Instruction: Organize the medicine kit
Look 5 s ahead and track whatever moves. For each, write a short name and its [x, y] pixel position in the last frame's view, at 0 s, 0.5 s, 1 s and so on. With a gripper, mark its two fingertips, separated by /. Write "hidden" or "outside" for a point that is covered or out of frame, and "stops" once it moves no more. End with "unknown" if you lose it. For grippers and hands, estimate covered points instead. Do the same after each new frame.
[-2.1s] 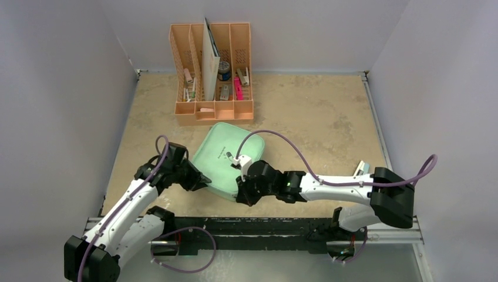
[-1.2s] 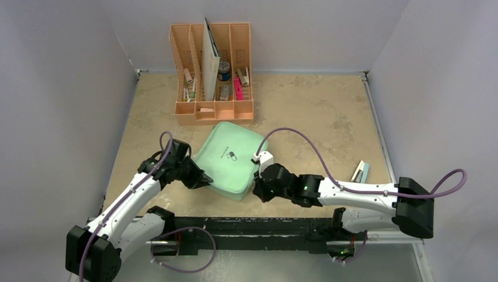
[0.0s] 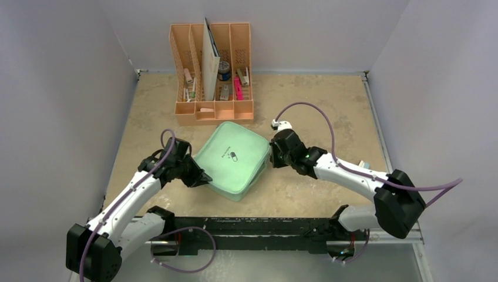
mint green zippered medicine case: [233, 160] [233, 160] [233, 160] [241, 160] [244, 161] [239, 161] [233, 162] [231, 162] [230, 161] [228, 159] [226, 156]
robot's left gripper: [208, 180]/[209, 179] [208, 179]/[209, 178] [207, 178]/[208, 177] [210, 171]/[212, 170] [214, 166]/[217, 164] [195, 140]/[208, 132] [194, 152]/[205, 142] [205, 175]/[214, 163] [206, 177]/[212, 169] [204, 177]/[209, 172] [204, 177]/[209, 172]
robot's right gripper: [272, 158]/[272, 158] [274, 153]/[274, 153] [275, 154]/[275, 154] [284, 166]/[284, 166] [283, 181]/[283, 181] [266, 195]/[266, 195] [253, 199]/[253, 199] [250, 199]/[250, 199] [250, 198]/[250, 198] [258, 192]/[258, 192] [263, 179]/[263, 179]

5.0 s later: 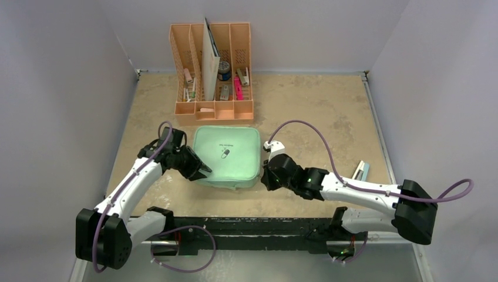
mint green zippered medicine case: [226, 157] [224, 154] [226, 154] [239, 155] [235, 156] [227, 153] stops
robot's left gripper: [204, 177]/[209, 172] [204, 176]/[209, 171] [205, 174]/[209, 169] [207, 160]/[215, 154] [198, 160]/[208, 151] [204, 178]/[213, 169] [209, 180]/[215, 172] [212, 175]/[213, 174] stops
robot's right gripper: [263, 179]/[263, 179] [263, 173]/[263, 173] [267, 169]/[267, 169] [275, 178]/[275, 178] [259, 188]/[259, 188] [239, 187]/[239, 187] [238, 187]/[238, 187] [247, 183]/[247, 183] [256, 174]/[256, 174] [265, 163]/[265, 163] [270, 151]/[270, 151]

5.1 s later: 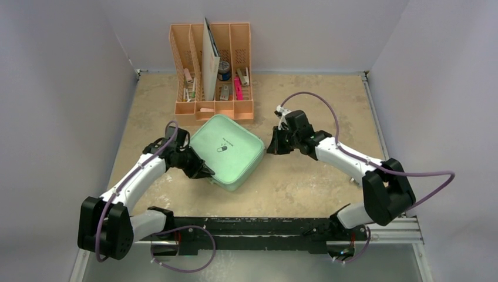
robot's left gripper: [210, 176]/[211, 175] [204, 174]/[207, 171] [211, 152]/[215, 149] [233, 158]/[236, 158] [227, 171]/[229, 171] [228, 170]/[229, 169] [227, 168]/[228, 167] [232, 155]/[237, 159] [247, 170]/[250, 179] [245, 166]/[248, 174] [246, 171]/[246, 173]
robot's right gripper: [269, 150]/[269, 150] [268, 153]/[268, 153] [267, 166]/[267, 166] [258, 178]/[258, 178] [259, 177]/[259, 177] [265, 168]/[265, 168] [265, 162]/[265, 162] [268, 162]/[268, 162] [267, 163]/[267, 163] [266, 164]/[266, 164] [269, 159]/[269, 159]

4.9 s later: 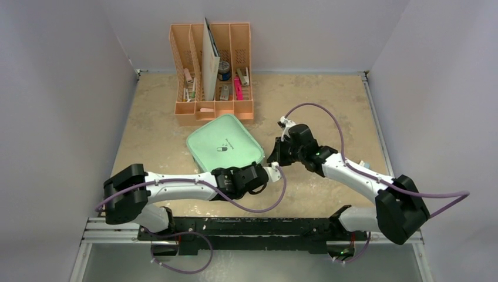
mint green zippered medicine case: [226, 151] [223, 151] [220, 152] [217, 153] [216, 155] [235, 154] [267, 147] [282, 143] stops
robot's left gripper: [246, 171]/[246, 172] [245, 172]/[246, 173] [244, 173]/[245, 174] [243, 173]/[244, 174] [243, 173]/[243, 174] [261, 172]/[263, 176] [275, 164]/[283, 179] [238, 138]/[252, 146] [210, 123]/[228, 124] [194, 115]/[214, 117] [197, 127]/[216, 130]
robot's right gripper: [269, 160]/[269, 160] [268, 155]/[268, 155] [265, 150]/[265, 150] [261, 146]/[261, 145] [257, 144]/[257, 144] [276, 144]/[276, 144] [311, 136]/[311, 136] [321, 128]/[325, 130] [307, 121]/[326, 126] [301, 129]/[320, 130] [302, 132]/[321, 135]

